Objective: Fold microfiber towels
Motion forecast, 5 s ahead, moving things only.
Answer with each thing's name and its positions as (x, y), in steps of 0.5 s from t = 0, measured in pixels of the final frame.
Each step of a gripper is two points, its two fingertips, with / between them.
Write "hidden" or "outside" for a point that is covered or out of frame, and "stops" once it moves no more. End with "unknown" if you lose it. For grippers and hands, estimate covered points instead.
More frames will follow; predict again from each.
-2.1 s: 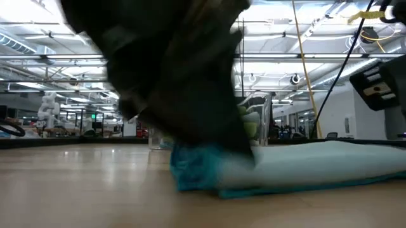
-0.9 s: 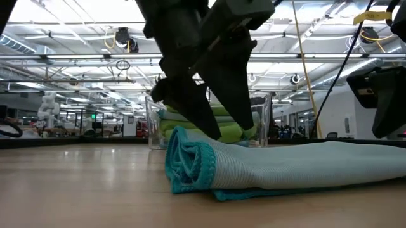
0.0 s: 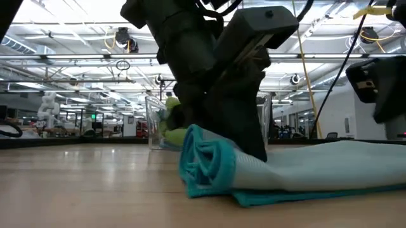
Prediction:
light blue towel with teal trim: (302, 170) (292, 144) (258, 105) (233, 76) (221, 72) (211, 89) (204, 97) stops
robot's left gripper: (242, 183)/(256, 181) (264, 113)/(265, 113) (249, 78)/(250, 78) (225, 18)/(226, 17) (214, 61)/(214, 61) (208, 76)/(208, 75) (198, 107)/(199, 105) (190, 74)/(195, 71) (183, 35)/(186, 32) (167, 59)/(168, 57) (131, 64)/(128, 61)
robot's right gripper: outside/(381, 129) (347, 68)/(309, 93) (335, 62)/(299, 84) (346, 50)/(321, 60) (353, 76)/(328, 80) (347, 52)/(321, 58) (347, 52)/(321, 58) (349, 55)/(324, 63) (342, 44)/(325, 49) (335, 34)/(334, 34) (330, 57)/(330, 57)

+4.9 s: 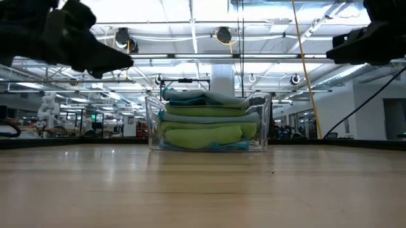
robot's left gripper: (135, 63)/(133, 60) (114, 67)/(114, 67) (116, 67)/(115, 67) (119, 70)/(119, 70) (120, 76)/(120, 76) (120, 78)/(119, 77) (112, 57)/(112, 57) (95, 57)/(95, 57) (92, 52)/(92, 52) stops
robot's right gripper: (331, 55)/(331, 55) (335, 61)/(335, 61) (338, 47)/(338, 47) (330, 57)/(330, 57) (316, 67)/(316, 67) stops

